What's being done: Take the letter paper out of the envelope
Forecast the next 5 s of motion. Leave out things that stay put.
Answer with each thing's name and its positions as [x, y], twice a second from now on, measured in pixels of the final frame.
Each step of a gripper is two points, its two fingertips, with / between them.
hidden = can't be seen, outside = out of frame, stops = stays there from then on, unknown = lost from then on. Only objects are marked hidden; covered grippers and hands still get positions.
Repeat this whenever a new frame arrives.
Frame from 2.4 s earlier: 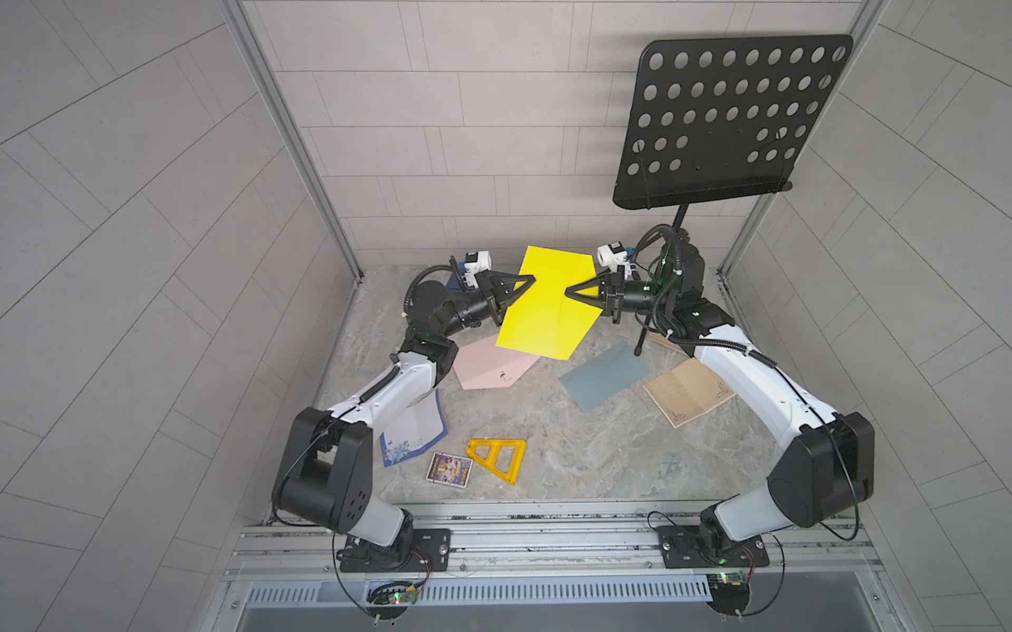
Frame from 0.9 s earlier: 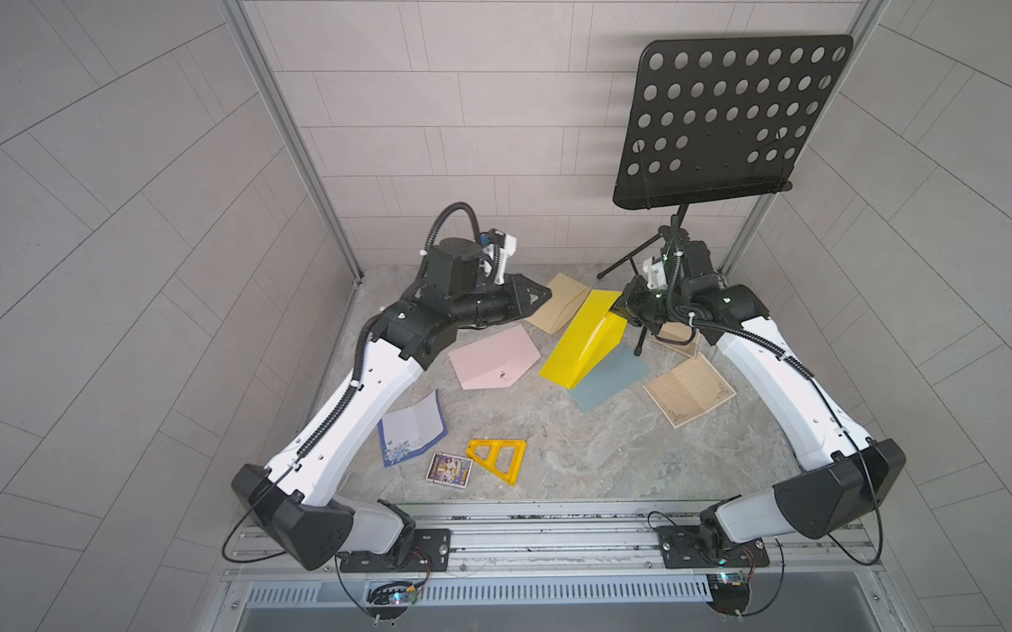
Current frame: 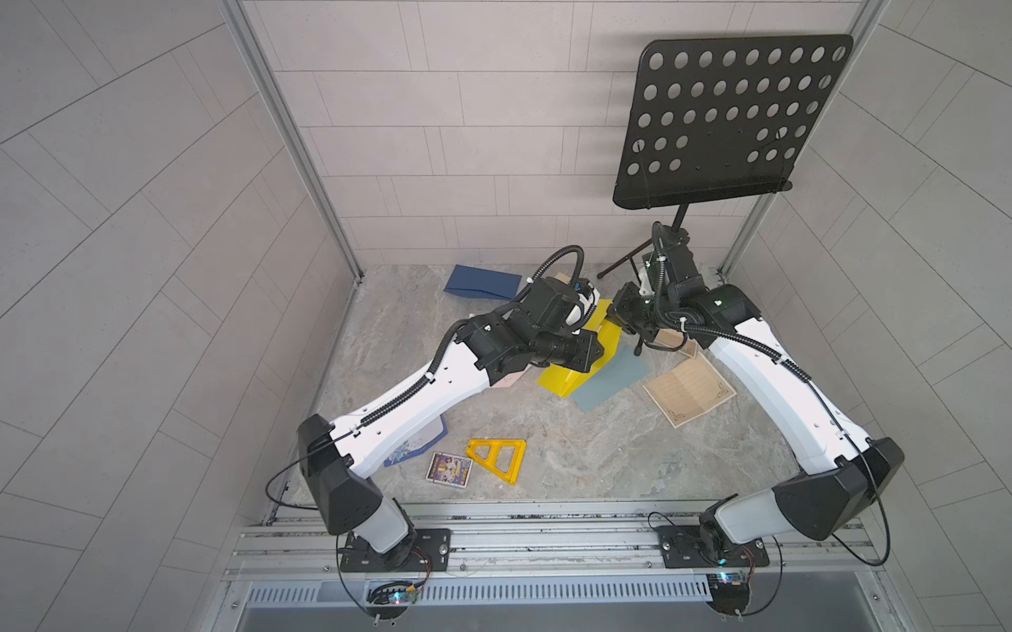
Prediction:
yellow envelope: [580, 348] [579, 350] [580, 353] [581, 354] [584, 355] [586, 355] [584, 355] [580, 351] [560, 367] [531, 374] [503, 382]
blue-bordered white letter paper: hidden hidden hidden hidden hidden hidden hidden hidden [512, 321] [498, 337] [485, 352]
left gripper: [601, 346]/[601, 354] [597, 345]/[597, 353] [599, 346]/[598, 355] [603, 350]/[600, 359] [608, 351]/[605, 360] [613, 351]/[609, 358] [610, 351]/[609, 355] [606, 344]/[604, 349] [506, 321]/[506, 325] [491, 335]/[491, 340] [476, 350]/[476, 354]
right gripper: [609, 310]/[609, 314] [607, 310]/[607, 314] [608, 311]/[608, 315] [609, 312]/[609, 317] [611, 314]/[611, 319] [614, 316]/[614, 320] [615, 316]/[615, 321] [615, 316]/[615, 321] [587, 337]/[587, 341] [557, 342]/[558, 347] [527, 347]/[529, 353]

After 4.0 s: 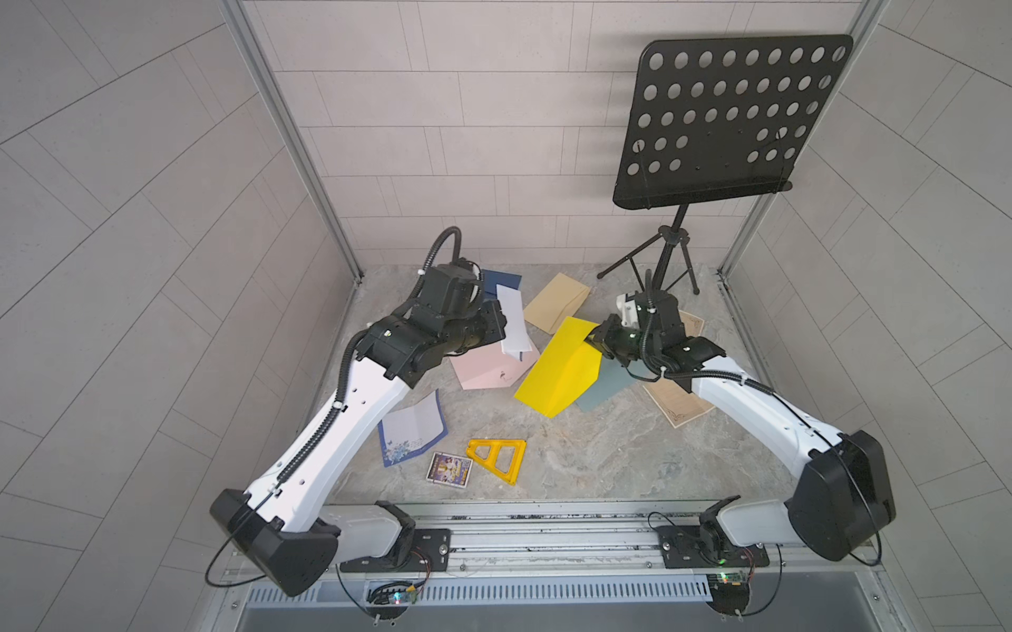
yellow envelope: [560, 367] [531, 374] [503, 382] [492, 386] stops
blue-bordered white letter paper: [512, 321] [498, 337] [485, 352] [483, 356] [495, 325] [507, 298] [513, 293] [518, 292] [529, 287] [536, 287] [532, 296]
left gripper: [506, 321]/[506, 325] [491, 335]/[491, 340] [476, 350]/[476, 354] [474, 352]/[474, 356] [486, 321]/[486, 325] [498, 295]/[498, 299] [505, 290]/[505, 293] [510, 288]/[510, 292] [519, 281]/[518, 287] [522, 278]/[518, 291] [514, 283]/[505, 312]
right gripper: [587, 337]/[587, 341] [557, 342]/[558, 347] [527, 347]/[529, 353] [527, 341]/[528, 349] [531, 312]/[536, 325] [531, 298]/[539, 314] [533, 295]/[541, 310] [532, 292]/[540, 305] [533, 290]/[536, 299] [535, 294]/[535, 299] [536, 305]/[536, 310]

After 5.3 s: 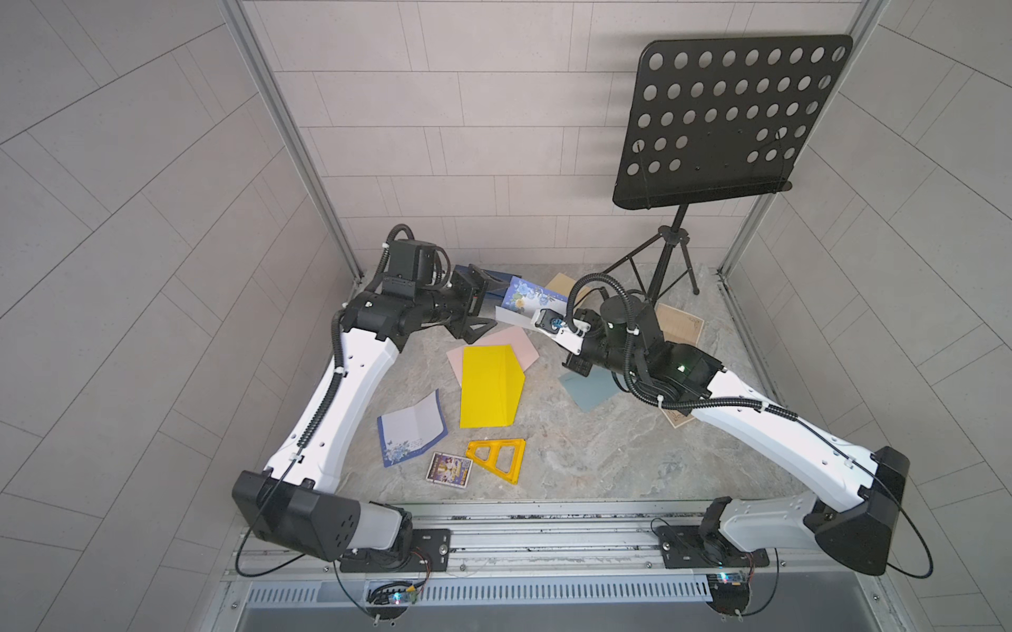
blue-bordered white letter paper: [530, 302] [526, 306] [529, 310] [529, 301] [527, 288] [515, 290] [477, 307] [429, 312] [420, 313] [433, 318] [433, 317]
left gripper: [509, 286]/[496, 324] [512, 300]/[504, 327] [514, 307]/[498, 327] [513, 293]/[502, 306] [513, 273]/[508, 281] [502, 274]/[500, 279] [465, 290]/[463, 295] [427, 297]/[426, 303] [418, 303]/[416, 309] [421, 311]/[419, 317] [421, 309]/[414, 323]
right gripper: [536, 311]/[536, 318] [529, 319]/[529, 325] [527, 327]/[527, 333] [529, 330]/[530, 338] [532, 331]/[534, 343] [554, 319]/[559, 333] [564, 322]/[572, 338] [561, 330]/[571, 347] stops

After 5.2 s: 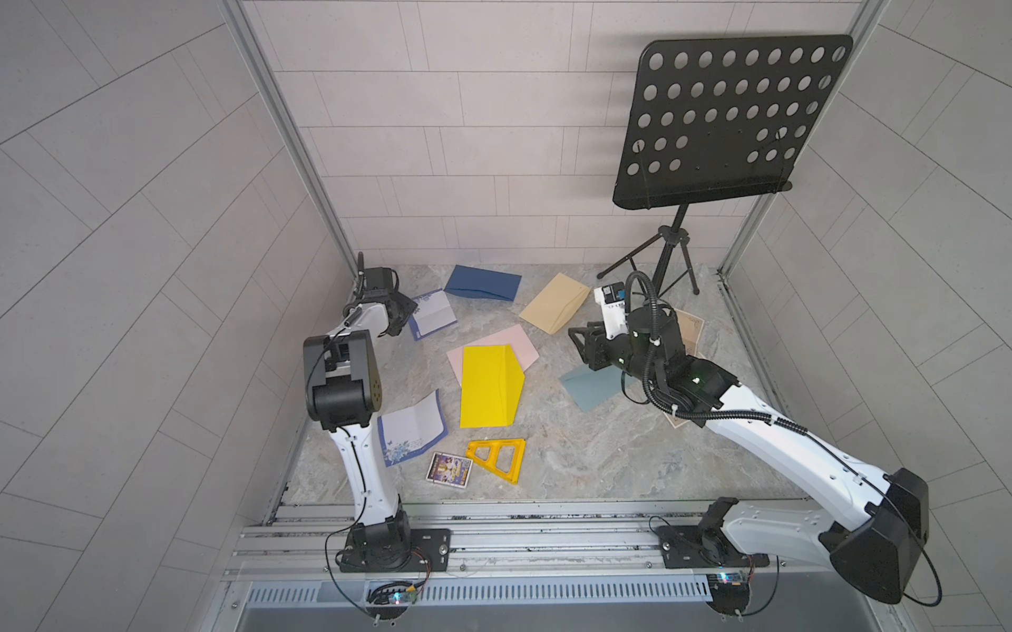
grey-blue envelope: [604, 376] [604, 376] [604, 376] [604, 376] [601, 373] [591, 363] [582, 361] [572, 363] [571, 362] [564, 350] [557, 337]
left gripper: [417, 303]/[406, 325] [422, 311]/[410, 332] [484, 336]/[469, 358] [530, 353]/[512, 377] [534, 352]/[519, 374] [550, 361]/[545, 379] [576, 370]/[565, 399] [579, 365]/[564, 394] [571, 355]/[557, 385] [555, 346]/[544, 373] [538, 336]/[532, 361]
right gripper: [569, 330]/[576, 346] [580, 325]/[587, 341] [595, 343]/[603, 358] [604, 354]/[613, 368] [596, 344]/[605, 357] [587, 323]/[592, 330] [584, 314]/[587, 321] [579, 314]/[583, 320] [576, 311]/[579, 318] [571, 306]/[575, 312] [566, 300]/[571, 307]

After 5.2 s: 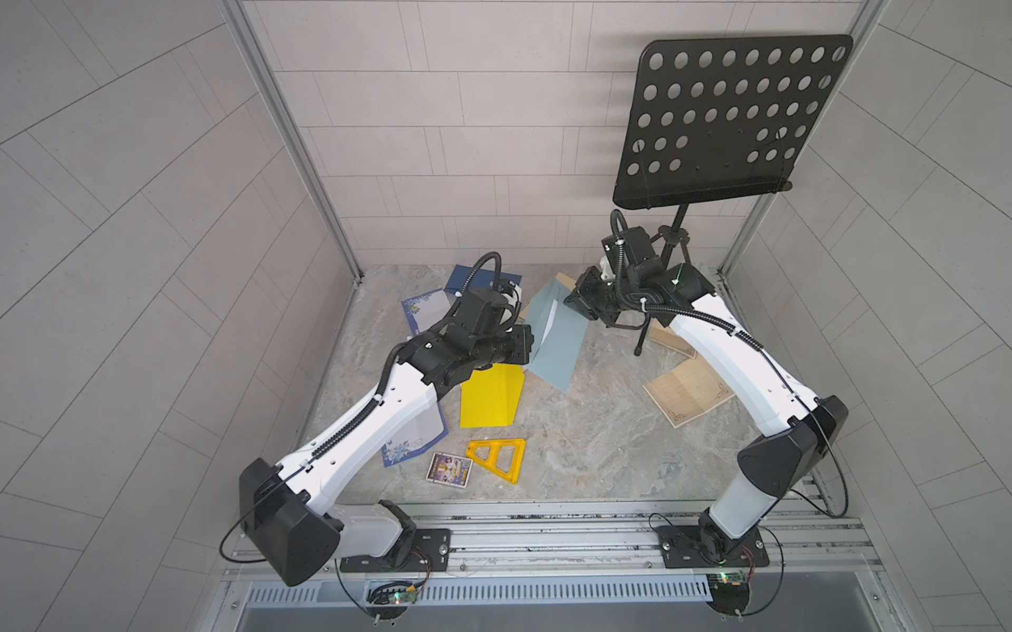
grey-blue envelope: [555, 333] [553, 334] [548, 336] [538, 334] [538, 336] [552, 345] [558, 349] [563, 361] [582, 360] [590, 365] [595, 371]
blue-bordered white letter paper: [557, 329] [553, 332] [549, 335] hidden hidden [558, 333] [563, 313] [573, 292] [587, 294] stops
left gripper: [533, 333]/[528, 357] [532, 332]/[527, 357] [535, 335]/[529, 362] [546, 340]/[536, 368] [550, 341]/[541, 368] [553, 343]/[545, 364] [549, 343]/[544, 355] [552, 352]/[549, 359] [566, 355]/[564, 362] [569, 363]/[568, 370] [576, 362]/[564, 376]
right gripper: [564, 299]/[569, 305] [545, 309]/[556, 315] [543, 315]/[552, 321] [546, 318]/[554, 324] [549, 316]/[556, 323] [554, 315]/[559, 320] [564, 301]/[566, 306] [576, 291]/[578, 296] [588, 297]/[590, 302] stops

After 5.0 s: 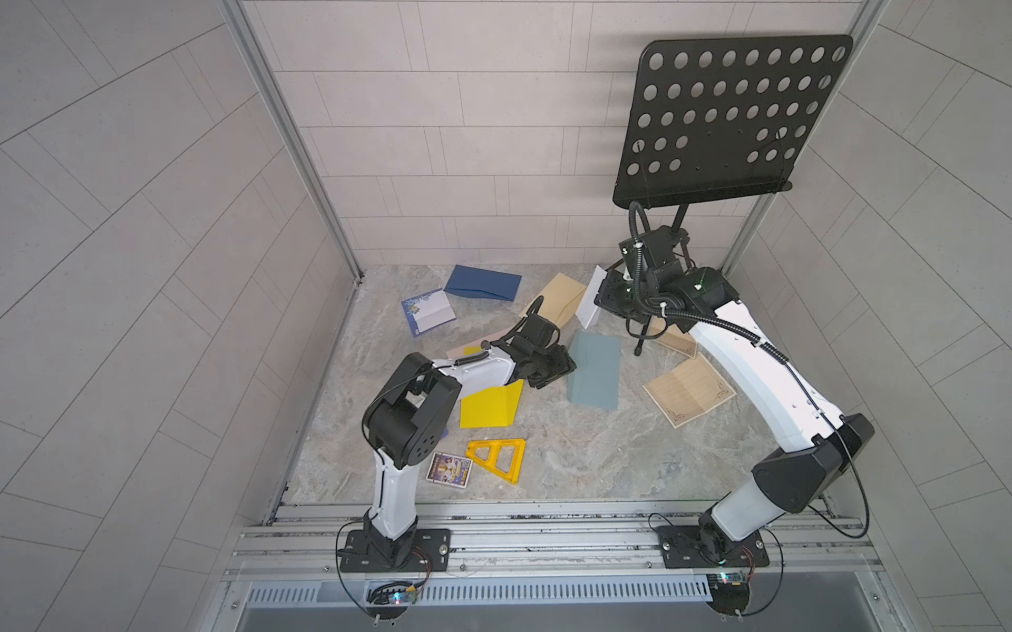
blue-bordered white letter paper: [591, 297] [574, 285] [539, 274] [520, 265] [506, 264] [500, 264] [500, 265] [496, 276] [509, 322] [501, 322] [509, 318]
left gripper: [576, 362]/[564, 376] [531, 317]/[516, 342] [488, 299]/[488, 326] [486, 290]/[488, 316] [489, 284]/[493, 308] [484, 285]/[495, 302] [489, 289]/[495, 299] [490, 297]/[493, 302] [500, 330]/[501, 337] [485, 329]/[487, 335] [496, 324]/[496, 330]
right gripper: [595, 299]/[596, 303] [585, 285]/[586, 290] [557, 275]/[557, 279] [539, 267]/[539, 270] [527, 265]/[527, 269] [520, 270]/[520, 274] [516, 275]/[517, 280] [519, 270]/[527, 285] [539, 261]/[550, 288] [534, 273]/[544, 292] [516, 292]/[520, 311]

